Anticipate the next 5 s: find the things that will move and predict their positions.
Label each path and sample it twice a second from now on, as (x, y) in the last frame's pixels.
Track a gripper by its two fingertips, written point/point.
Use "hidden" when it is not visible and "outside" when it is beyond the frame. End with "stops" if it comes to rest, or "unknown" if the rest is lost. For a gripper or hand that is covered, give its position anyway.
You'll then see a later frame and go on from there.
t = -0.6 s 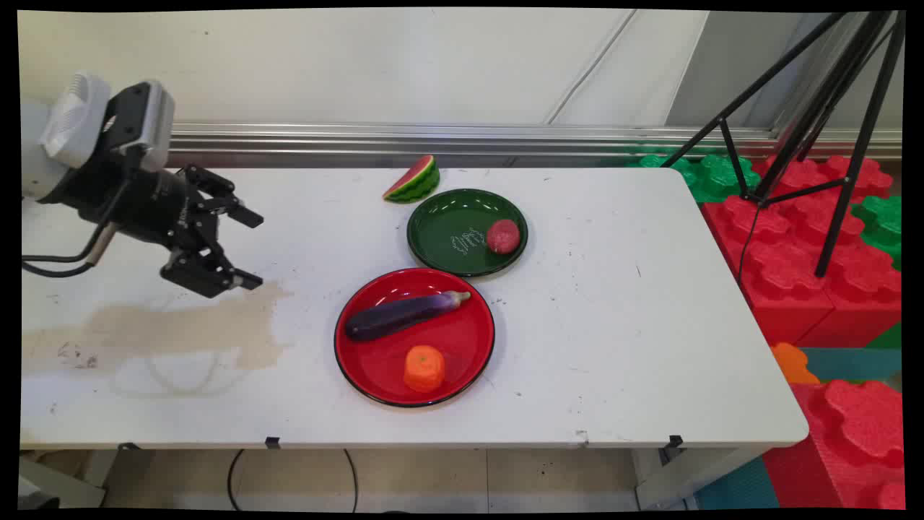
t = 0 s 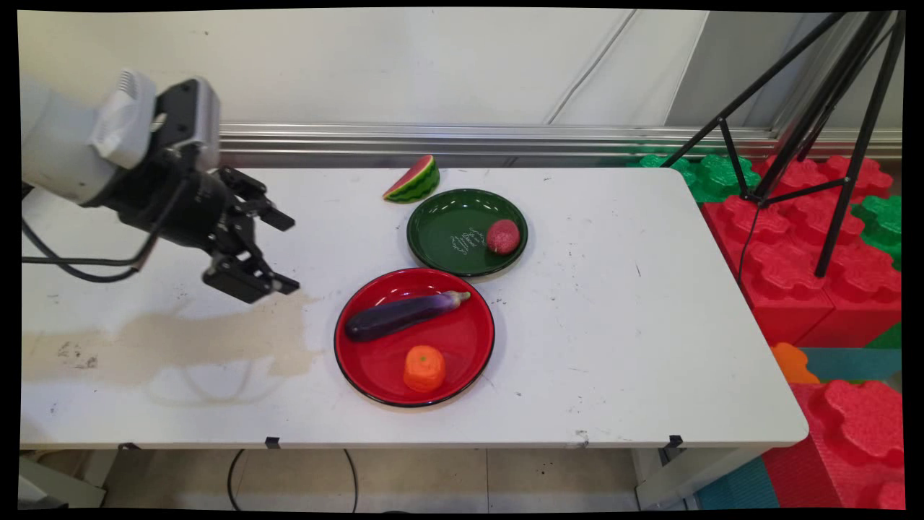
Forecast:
purple eggplant: (404, 313) (404, 313) (404, 313) (404, 313) (404, 313) (404, 313) (404, 313) (404, 307) (407, 279) (419, 226) (437, 171)
black robot gripper: (297, 287)/(293, 222) (332, 302)/(326, 239) (366, 317)/(359, 255) (388, 324)/(378, 268) (400, 329)/(390, 282) (402, 330)/(393, 292) (400, 328)/(394, 301) (399, 320)/(393, 297) (399, 292)/(394, 270) (408, 237)/(402, 218) (426, 179)/(421, 162)

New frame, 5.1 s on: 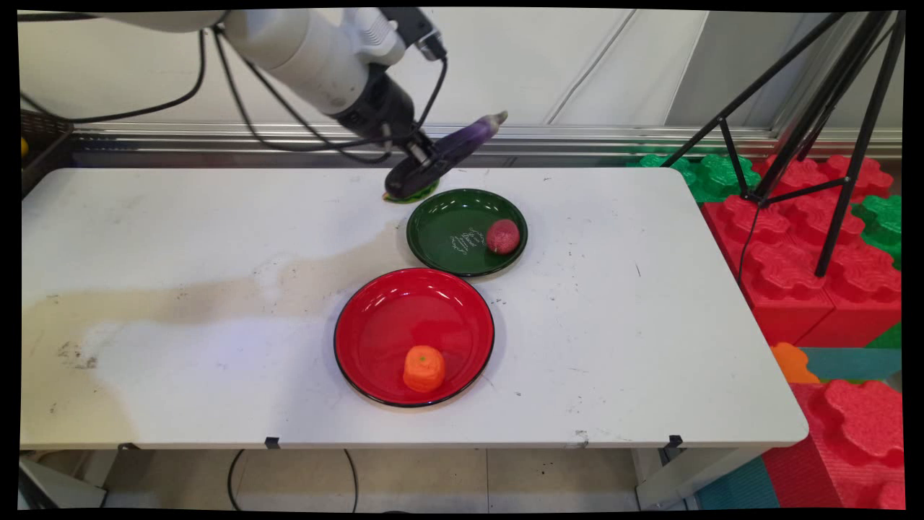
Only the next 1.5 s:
purple eggplant: (442, 157) (459, 162) (471, 183) (471, 196)
black robot gripper: (432, 165)/(426, 149) (453, 171)/(446, 155) (469, 190)/(462, 175) (469, 203)/(462, 187)

